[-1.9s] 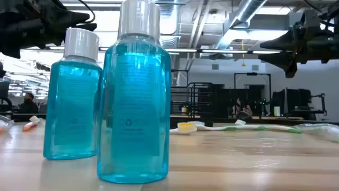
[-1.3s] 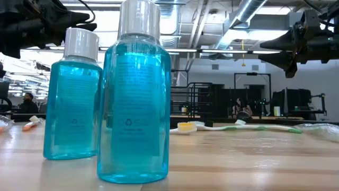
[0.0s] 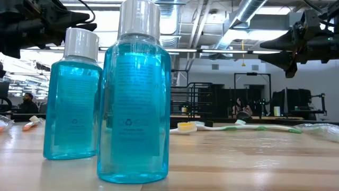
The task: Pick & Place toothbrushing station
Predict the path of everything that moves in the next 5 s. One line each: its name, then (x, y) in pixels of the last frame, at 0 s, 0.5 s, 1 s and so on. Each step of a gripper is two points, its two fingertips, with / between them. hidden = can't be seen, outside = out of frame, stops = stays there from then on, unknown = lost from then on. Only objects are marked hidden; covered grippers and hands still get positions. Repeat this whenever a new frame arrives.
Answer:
robot's left gripper: (96, 26)/(90, 19) (96, 26)/(90, 18) (101, 26)/(97, 19) (106, 36)/(104, 29) (106, 38)/(105, 29) (107, 40)/(106, 32) (107, 39)/(106, 30) outside (115, 2)/outside outside outside
robot's right gripper: (259, 48)/(258, 58) (259, 48)/(258, 58) (259, 48)/(258, 58) (259, 48)/(258, 58) (260, 37)/(258, 46) (263, 33)/(265, 42) (263, 42)/(264, 53) (261, 35)/(260, 47) (254, 49)/(254, 61) outside/(244, 8) (216, 8)/(220, 13)

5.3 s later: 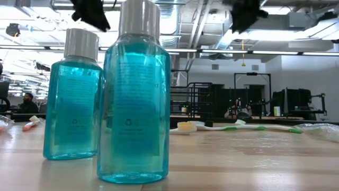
robot's left gripper: (106, 33)/(110, 31) (99, 60)/(104, 58) (94, 73)/(99, 71) (95, 73)/(100, 71) (92, 78)/(97, 76) (83, 92)/(88, 91) (86, 91)/(91, 89) stops
robot's right gripper: (233, 37)/(238, 38) (241, 84)/(248, 85) (248, 101)/(257, 103) (237, 120)/(246, 122) (234, 122)/(243, 124) (233, 121)/(243, 124) (238, 125)/(248, 127) (233, 124)/(241, 126) (231, 129)/(236, 130) (224, 121)/(224, 121) (230, 109)/(235, 111)

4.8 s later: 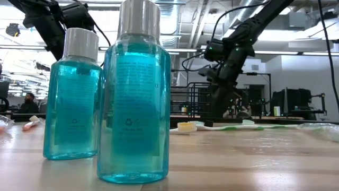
green and white toothbrush: (273, 126) (273, 126) (273, 126) (273, 126) (273, 126) hidden hidden hidden (195, 7) (198, 32) (199, 57)
robot's left gripper: (86, 90)/(92, 89) (88, 89)/(93, 88) (88, 89)/(94, 88) (88, 89)/(93, 88) (88, 89)/(93, 88) (83, 101)/(89, 100) (112, 76)/(117, 72) (124, 25)/(127, 19) (122, 21)/(126, 15) (126, 25)/(130, 21) (136, 33)/(139, 28)
robot's right gripper: (212, 107)/(214, 108) (246, 105)/(248, 107) (254, 114)/(254, 115) (251, 120)/(252, 121) (246, 126)/(248, 127) (239, 127)/(239, 127) (199, 87)/(199, 87) outside outside (202, 17)/(202, 17) (197, 34)/(197, 34)

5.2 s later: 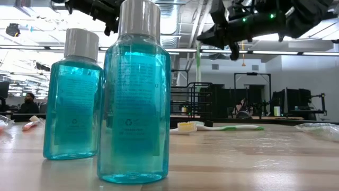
green and white toothbrush: (199, 65) (197, 73) (197, 72) (196, 75) (192, 81) (193, 84) (192, 79) (193, 86) (191, 83) (192, 84) (193, 88)
robot's left gripper: (136, 30)/(140, 26) (136, 27)/(140, 23) (137, 25)/(140, 21) (138, 27)/(141, 23) (138, 27)/(141, 23) (138, 28)/(141, 25) (138, 29)/(141, 25) (142, 35)/(144, 31) (144, 37)/(146, 33) stops
robot's right gripper: (197, 41)/(197, 41) (194, 45)/(194, 45) (193, 43)/(193, 43) (189, 44)/(189, 44) (182, 50)/(182, 50) (180, 55)/(180, 55) (181, 47)/(181, 47) (180, 56)/(180, 56) (179, 49)/(179, 49) (178, 53)/(179, 56) (182, 29)/(184, 38)

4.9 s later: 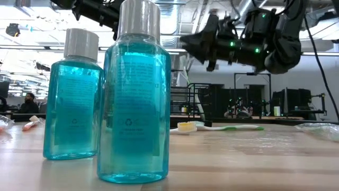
robot's left gripper: (144, 36)/(147, 32) (147, 33)/(149, 28) outside outside outside outside (158, 4)/outside (141, 11)/(149, 3) (108, 40)/(117, 36) (93, 51)/(102, 47) (94, 55)/(102, 51)
robot's right gripper: (180, 38)/(182, 46) (191, 7)/(192, 17) outside outside (242, 27)/(241, 35) (250, 5)/(249, 20) (276, 29)/(272, 42) (267, 65)/(265, 75) (246, 75)/(247, 85) (231, 86)/(232, 96) (218, 92)/(218, 92)

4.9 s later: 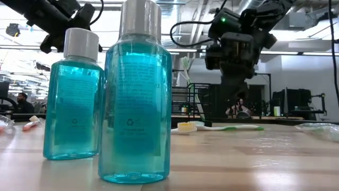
green and white toothbrush: (227, 127) (227, 127) (227, 127) (227, 127) (227, 127) (232, 128) (247, 131) (304, 144) (315, 146) (313, 146) (312, 146)
robot's left gripper: (94, 55)/(102, 50) (95, 55)/(103, 49) (99, 55)/(107, 50) (101, 55)/(107, 51) (104, 54)/(104, 54) (96, 74)/(96, 74) (96, 74)/(96, 74) (107, 60)/(107, 60) (110, 60)/(116, 50) (111, 60)/(114, 51) (112, 57)/(113, 48)
robot's right gripper: (219, 99)/(219, 100) (252, 97)/(252, 97) (264, 91)/(264, 91) (235, 107)/(235, 107) (232, 112)/(232, 112) (239, 122)/(239, 122) (251, 137)/(251, 137) (236, 71)/(236, 73) (297, 60)/(310, 85) (270, 76)/(286, 86) (266, 98)/(293, 104)

